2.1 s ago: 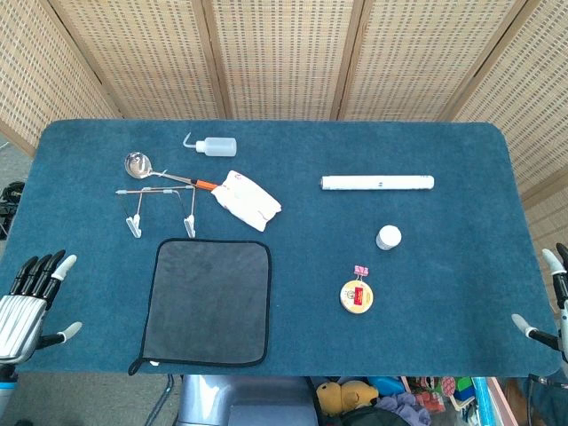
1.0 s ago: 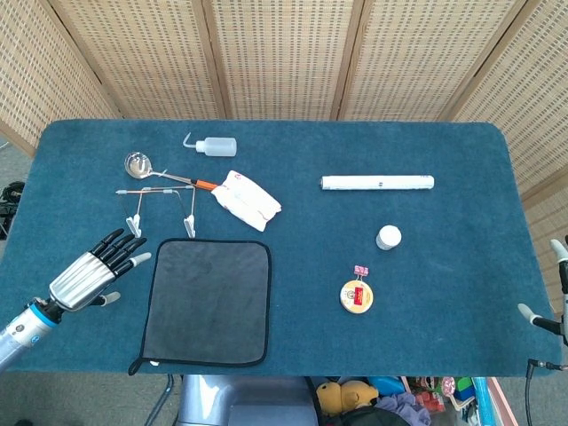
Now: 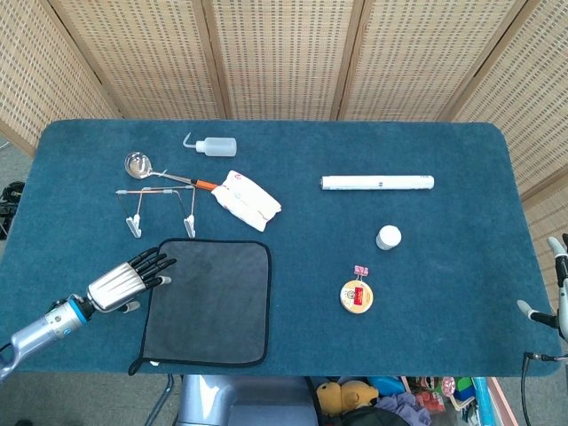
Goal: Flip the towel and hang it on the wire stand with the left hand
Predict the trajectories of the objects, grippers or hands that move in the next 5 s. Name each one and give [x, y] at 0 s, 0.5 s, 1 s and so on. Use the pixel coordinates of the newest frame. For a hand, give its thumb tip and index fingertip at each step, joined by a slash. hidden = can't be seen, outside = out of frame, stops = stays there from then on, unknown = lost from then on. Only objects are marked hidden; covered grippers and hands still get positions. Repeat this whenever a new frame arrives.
grey and blue towel: [208, 303] [208, 303] [208, 303] [208, 303] [209, 302] [209, 302] [215, 302] [225, 301] [232, 301] [238, 302] [242, 302]
left robot hand: [139, 304]/[169, 280] [140, 304]/[167, 284] [143, 304]/[166, 288] [148, 303]/[167, 290] [155, 301]/[170, 291] [160, 300]/[172, 293] [177, 299]/[187, 294] [209, 299]/[217, 296] [234, 300]/[242, 298] [251, 300]/[258, 298] [261, 300]/[269, 298]
right robot hand: [518, 302]/[548, 239] [519, 302]/[550, 239] [520, 303]/[552, 239] [520, 304]/[553, 240] [519, 306]/[551, 241] [519, 307]/[550, 242] [520, 306]/[552, 242] [523, 306]/[557, 241] [526, 306]/[561, 242] stops

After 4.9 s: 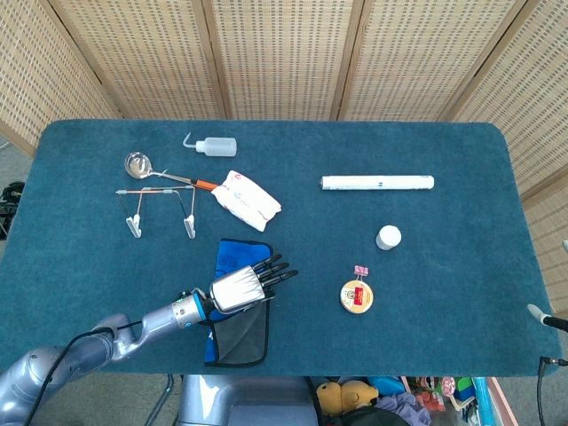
left robot hand: [260, 301]/[267, 299] [267, 298]/[274, 296] [264, 301]/[307, 277] [214, 314]/[244, 299] [196, 325]/[222, 314] [202, 322]/[222, 313] [214, 319]/[225, 314] [217, 319]/[225, 316] [243, 326]/[249, 323] [257, 333]/[293, 318] [253, 302]/[293, 275]

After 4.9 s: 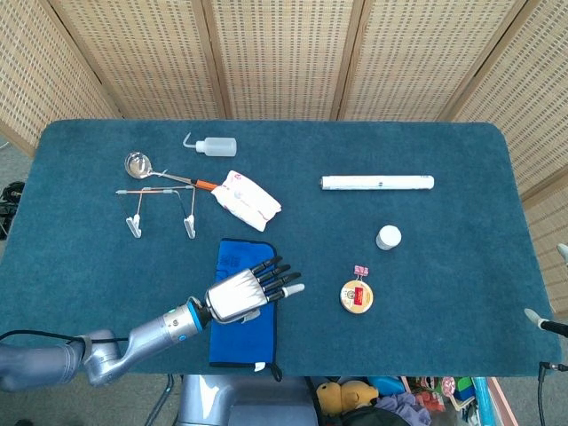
left robot hand: [259, 312]/[304, 287] [227, 262]/[249, 228] [228, 253]/[244, 223] [227, 250]/[240, 223] [225, 250]/[237, 226] [226, 252]/[236, 231] [229, 254]/[237, 236] [230, 255]/[236, 240] [230, 256]/[236, 244] stops

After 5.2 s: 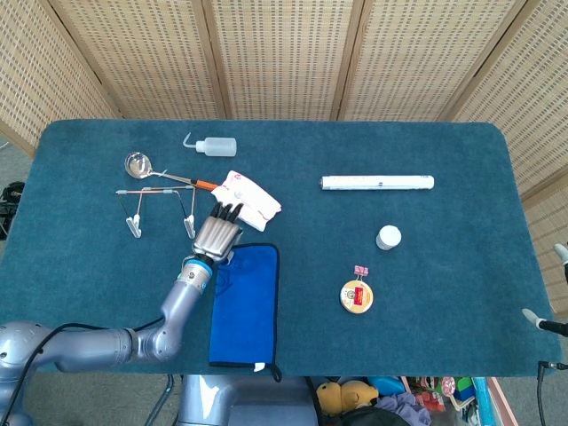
grey and blue towel: [245, 305] [244, 282] [236, 235] [225, 196] [208, 165] [177, 159] [138, 175] [130, 185] [136, 205] [141, 212] [145, 214]
left robot hand: [233, 252]/[236, 244] [229, 232]/[233, 223] [212, 195]/[213, 186] [194, 163]/[195, 154] [175, 133]/[176, 123] [138, 135]/[139, 125] [93, 154]/[97, 144] [76, 172]/[80, 161] [84, 205]/[89, 194] [98, 237]/[104, 220] [108, 255]/[121, 213]
right robot hand: [523, 310]/[556, 245] [524, 311]/[558, 245] [524, 310]/[555, 245] [520, 310]/[550, 245] [518, 309]/[547, 245] [516, 309]/[545, 244] [515, 311]/[543, 246] [515, 311]/[543, 246] [514, 314]/[543, 248] [517, 319]/[547, 251] [520, 322]/[551, 253]

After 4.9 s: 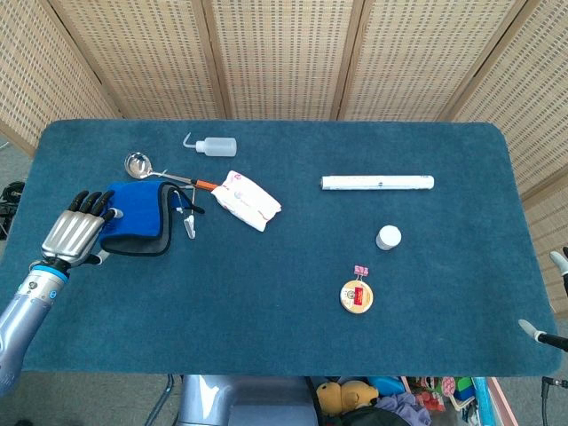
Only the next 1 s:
left robot hand: [107, 252]/[121, 216] [113, 267]/[124, 202] [72, 287]/[66, 216]

